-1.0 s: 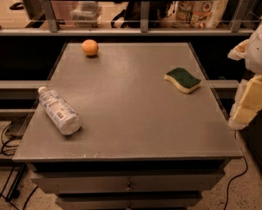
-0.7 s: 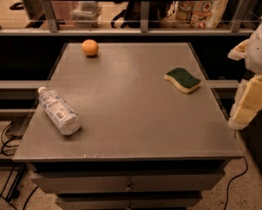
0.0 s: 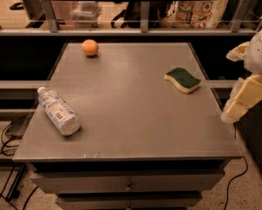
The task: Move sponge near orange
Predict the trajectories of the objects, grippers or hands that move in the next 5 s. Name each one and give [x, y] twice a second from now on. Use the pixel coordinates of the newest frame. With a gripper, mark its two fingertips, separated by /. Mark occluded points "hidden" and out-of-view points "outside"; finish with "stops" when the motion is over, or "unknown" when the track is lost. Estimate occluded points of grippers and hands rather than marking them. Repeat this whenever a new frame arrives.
green and yellow sponge: [183, 80] [183, 80] [183, 80] [183, 80] [183, 80] [183, 80] [183, 80] [182, 79] [182, 80] [180, 78] [175, 70]
robot gripper: [226, 120]/[228, 56] [211, 111]/[218, 56] [198, 101]/[207, 55] [195, 99]/[205, 54] [185, 96]/[199, 55] [176, 95]/[193, 58] [170, 95]/[188, 62] [169, 94]/[185, 67] [172, 89]/[183, 71] [172, 84]/[181, 70] [169, 76]/[176, 63]

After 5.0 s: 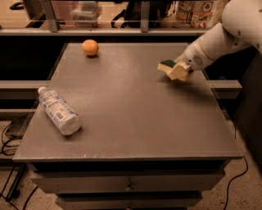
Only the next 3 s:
green and yellow sponge: [175, 70] [163, 52] [162, 48] [146, 48] [126, 46] [113, 45] [103, 47]
robot gripper: [169, 76]/[176, 63] [159, 58]/[164, 44] [156, 56]/[163, 41] [141, 55]/[147, 40] [122, 54]/[127, 38] [109, 53]/[115, 38] [98, 55]/[104, 40]

